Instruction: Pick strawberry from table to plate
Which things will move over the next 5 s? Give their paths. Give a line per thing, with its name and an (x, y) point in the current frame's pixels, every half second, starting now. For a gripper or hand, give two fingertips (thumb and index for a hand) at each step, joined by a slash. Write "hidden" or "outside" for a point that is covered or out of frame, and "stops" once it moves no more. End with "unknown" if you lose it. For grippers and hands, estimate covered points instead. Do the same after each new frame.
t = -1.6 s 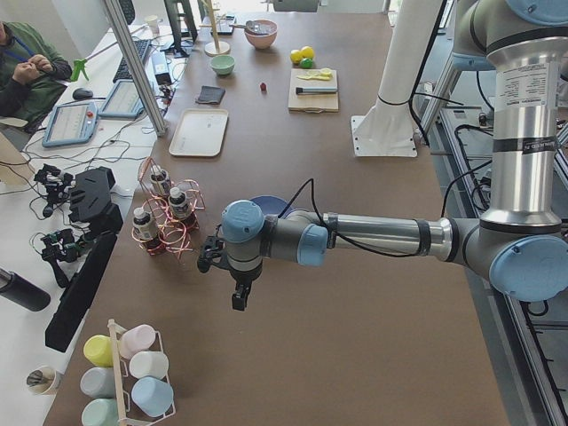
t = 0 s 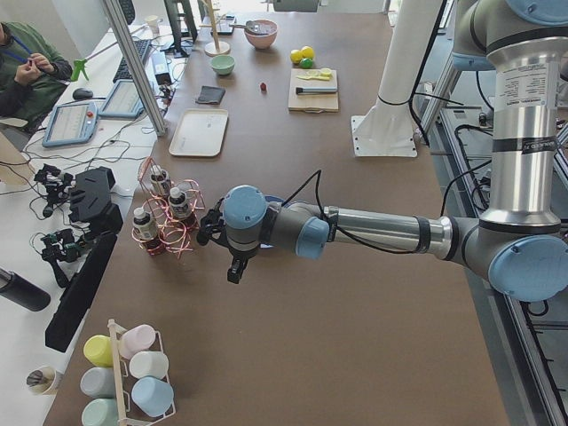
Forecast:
blue plate: (265, 221) (265, 221) (265, 221) (265, 221) (265, 221) (266, 221) (267, 218) (268, 216) (265, 204) (260, 179) (255, 151)
robot's left gripper: (238, 276)/(250, 247) (237, 270)/(250, 241) (236, 260)/(247, 233) (243, 246)/(251, 222) (244, 249)/(250, 225) (244, 254)/(251, 230) (249, 252)/(254, 233) (252, 246)/(255, 237) (254, 230)/(254, 229) (237, 196)/(237, 195) (245, 171)/(245, 170)
robot's right gripper: (279, 4)/outside (276, 6)/(276, 1) (269, 11)/(269, 5) (263, 19)/(264, 14) (261, 32)/(263, 27) (261, 33)/(263, 28) (260, 32)/(263, 27) (260, 32)/(262, 27) (260, 33)/(262, 27) (260, 33)/(262, 28) (258, 41)/(261, 36)

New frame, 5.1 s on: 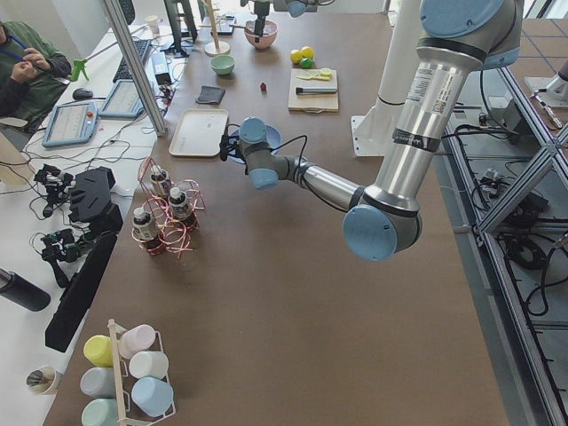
blue plate: (254, 145) (268, 130) (277, 123) (282, 123) (286, 123) (286, 124) (286, 124) (286, 127) stops
red strawberry: (263, 87) (263, 87) (263, 87) (263, 87) (263, 87) (263, 87) (263, 87) (261, 85) (259, 83) (269, 95) (282, 110)
human hand on the right: (25, 50)/(24, 58) (26, 53)/(24, 59) (27, 53)/(26, 60) (28, 52)/(29, 61) (29, 51)/(31, 62) stops
robot's left gripper: (249, 167)/(249, 166) (266, 149)/(266, 148) (279, 138)/(279, 137) (282, 139)/(282, 138) (284, 142)/(284, 141) (284, 143)/(284, 142) (283, 144)/(283, 143) (280, 151)/(281, 140) (258, 159)/(263, 141) (228, 177)/(240, 160) (215, 193)/(229, 175)
robot's right gripper: (257, 45)/(260, 40) (254, 66)/(257, 58) (254, 81)/(255, 72) (258, 86)/(260, 76) (261, 90)/(262, 80) (262, 92)/(263, 82) (262, 91)/(263, 87) (260, 88)/(260, 84) (258, 85)/(259, 82) (265, 99)/(265, 96) (283, 119)/(282, 116)

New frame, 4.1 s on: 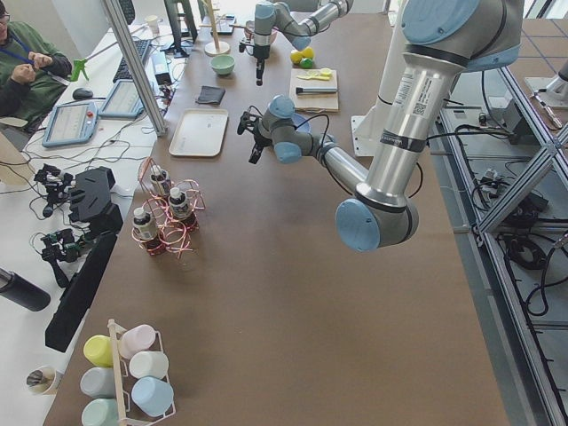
red strawberry: (259, 83) (272, 98) (285, 114) (291, 125) (290, 130) stops
robot's left gripper: (251, 162)/(257, 145) (224, 181)/(237, 164) (214, 200)/(228, 181) (211, 231)/(226, 211) (207, 244)/(223, 223) (207, 247)/(223, 226) (207, 246)/(223, 225) (206, 246)/(222, 225) (205, 267)/(222, 244) (219, 297)/(236, 270) (228, 302)/(242, 272)
robot's right gripper: (259, 87)/(259, 84) (268, 104)/(269, 101) (287, 123)/(286, 119) (292, 129)/(291, 125) (289, 134)/(289, 130) (286, 136)/(286, 131) (286, 137)/(284, 127) (279, 120)/(279, 109) (268, 78)/(268, 68) (261, 45)/(260, 35) (267, 14)/(265, 7)

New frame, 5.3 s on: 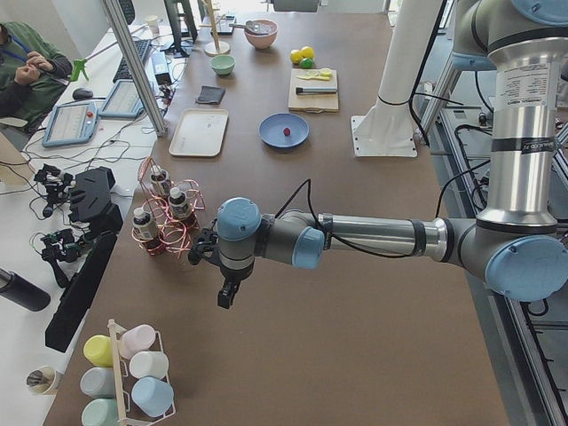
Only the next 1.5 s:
human hand on the left: (30, 66)/(36, 68) (32, 66)/(38, 65) (37, 66)/(45, 64) (53, 66)/(61, 71)
human hand on the right: (28, 54)/(27, 63) (31, 56)/(31, 64) (39, 61)/(39, 69) (58, 75)/(56, 84)

